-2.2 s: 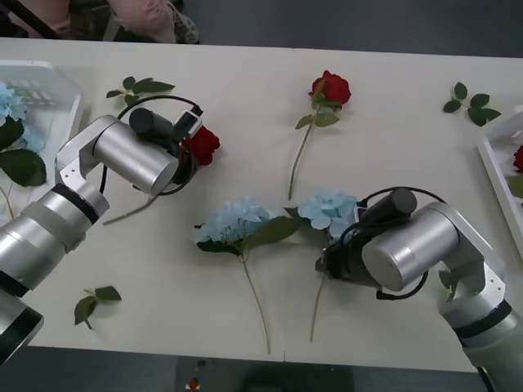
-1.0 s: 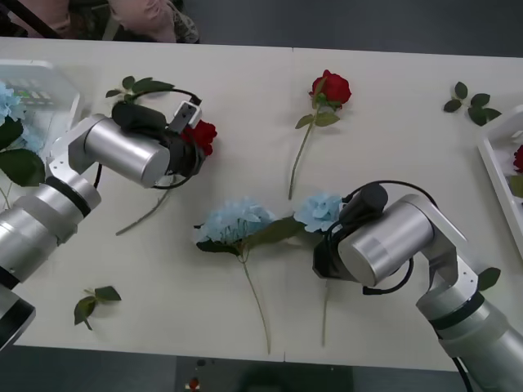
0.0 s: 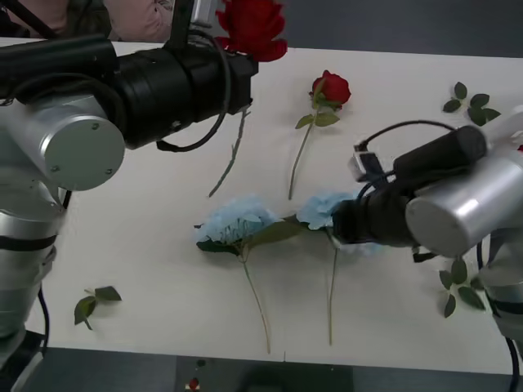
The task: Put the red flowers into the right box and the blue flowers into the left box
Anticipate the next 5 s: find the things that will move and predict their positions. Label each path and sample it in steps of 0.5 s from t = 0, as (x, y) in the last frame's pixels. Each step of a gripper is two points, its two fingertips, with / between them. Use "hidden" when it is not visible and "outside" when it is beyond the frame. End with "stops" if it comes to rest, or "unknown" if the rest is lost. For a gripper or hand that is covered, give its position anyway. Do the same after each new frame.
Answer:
red rose with bare stem: (244, 86) (307, 62) (361, 60) (362, 69) (358, 71) (357, 73) (355, 74) (413, 80) (471, 86) (506, 90) hidden
left gripper: (258, 68)/(254, 63) (323, 24)/(320, 19) (375, 12)/(371, 7) (374, 18)/(371, 14) (371, 19)/(368, 14) (370, 19)/(367, 14) (369, 19)/(366, 14) (374, 12)/(365, 9) (379, 4)/(365, 3) (352, 71)/(337, 70) (276, 212)/(266, 211)
right gripper: (332, 232)/(334, 214) (368, 195)/(383, 166) (384, 180)/(400, 140) (382, 160)/(398, 120) (368, 149)/(380, 119) (350, 141)/(356, 124) (333, 133)/(333, 128) (389, 139)/(390, 135) (446, 146)/(447, 141) (480, 149)/(481, 145) outside

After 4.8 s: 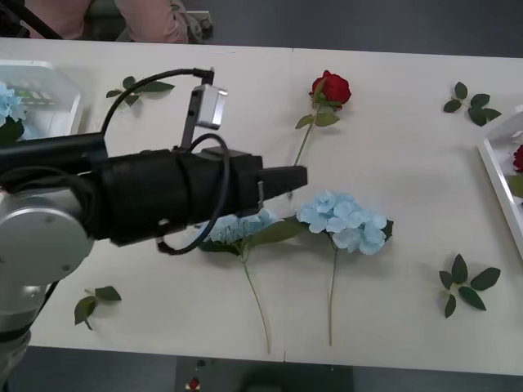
blue hydrangea: (246, 258) (246, 258) (246, 258) (243, 255) (239, 249) (234, 243) (226, 236) (120, 204) hidden hidden hidden
left gripper: (307, 176)/(295, 175) (254, 249)/(243, 245) (237, 276)/(225, 270) (235, 270)/(222, 263) (232, 255)/(223, 249) (229, 240)/(223, 236) (221, 228)/(216, 224) (114, 200)/(110, 196) outside outside outside
right gripper: outside outside outside outside outside (345, 243)/(360, 236) (337, 256)/(354, 249) (325, 267)/(344, 260) (320, 268)/(338, 262) (325, 268)/(339, 262) (335, 267)/(342, 264)

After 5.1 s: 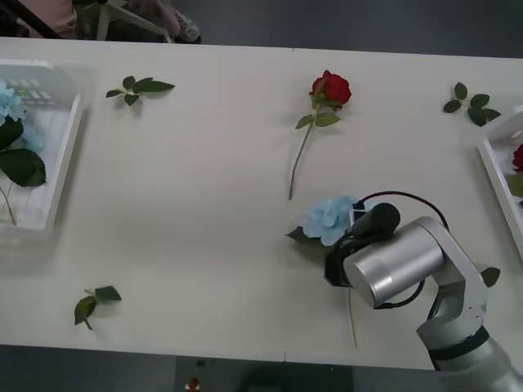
blue hydrangea: (345, 255) (358, 197) (359, 139) (308, 85) (288, 61) (287, 57) (287, 56) (287, 57) (287, 57) (267, 56) (216, 51)
left gripper: outside outside outside (186, 136)/(172, 135) (222, 129)/(209, 130) (264, 128)/(253, 129) (243, 154)/(234, 154) (266, 148)/(258, 148) (288, 142)/(282, 142) (283, 134)/(279, 133) (238, 123)/(235, 121)
right gripper: (337, 267)/(342, 264) (349, 221)/(352, 217) (348, 171)/(348, 166) (288, 101)/(290, 95) (266, 65)/(268, 59) (268, 56)/(270, 49) (268, 56)/(270, 49) (268, 56)/(270, 49) (267, 56)/(270, 49) (267, 59)/(270, 44) (266, 68)/(270, 31)

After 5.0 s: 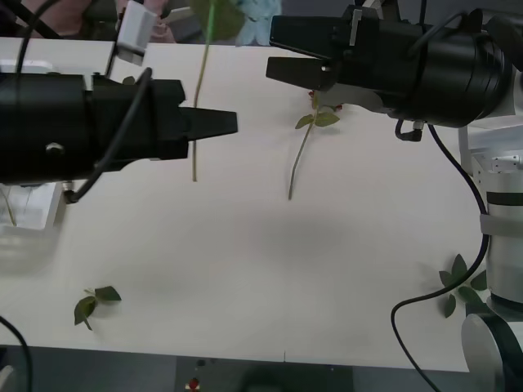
blue hydrangea: (216, 51) (41, 60) (7, 80) hidden hidden (65, 167) stops
red rose with leaves: (319, 125) (319, 125) (319, 125) (319, 125) (319, 125) (319, 125) (319, 125) (319, 125) (321, 126) (322, 125) (385, 107)
left gripper: (238, 123)/(235, 121) (76, 122)/(74, 118) outside outside outside outside outside outside (99, 168)/(83, 166) (114, 172)/(97, 169) (113, 181)/(93, 177)
right gripper: (266, 68)/(270, 31) (275, 70)/(275, 35) (343, 106)/(317, 74) (374, 123)/(338, 91) (369, 124)/(334, 95) (357, 121)/(324, 98) (337, 129)/(304, 113) (322, 138)/(288, 127) (315, 137)/(301, 132) (315, 135)/(309, 132) (381, 113)/(375, 110)

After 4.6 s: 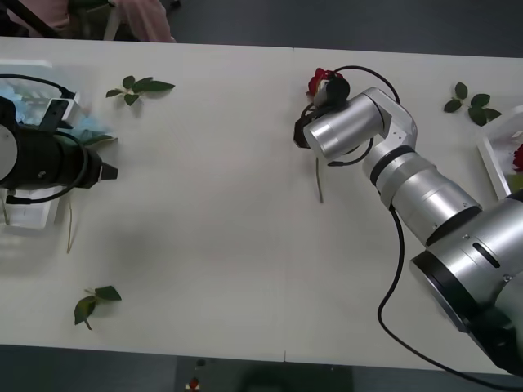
blue hydrangea: (62, 168) (62, 168) (62, 168) (62, 168) (68, 169) (77, 170) (73, 159) (31, 133) (10, 179) (13, 194) (14, 194)
red rose with leaves: (322, 125) (401, 102) hidden hidden hidden hidden hidden hidden hidden hidden hidden
left gripper: (118, 173)/(101, 170) (112, 183)/(91, 179) (106, 187)/(82, 182) (111, 187)/(80, 180) (109, 184)/(82, 178) (99, 180)/(84, 176) (81, 166)/(75, 162) outside outside outside (11, 175)/(0, 171)
right gripper: (315, 135)/(310, 131) (397, 108)/(391, 104) outside outside outside outside outside (476, 137)/(504, 92) (431, 135)/(445, 78) (425, 153)/(428, 93) (426, 160)/(428, 99)

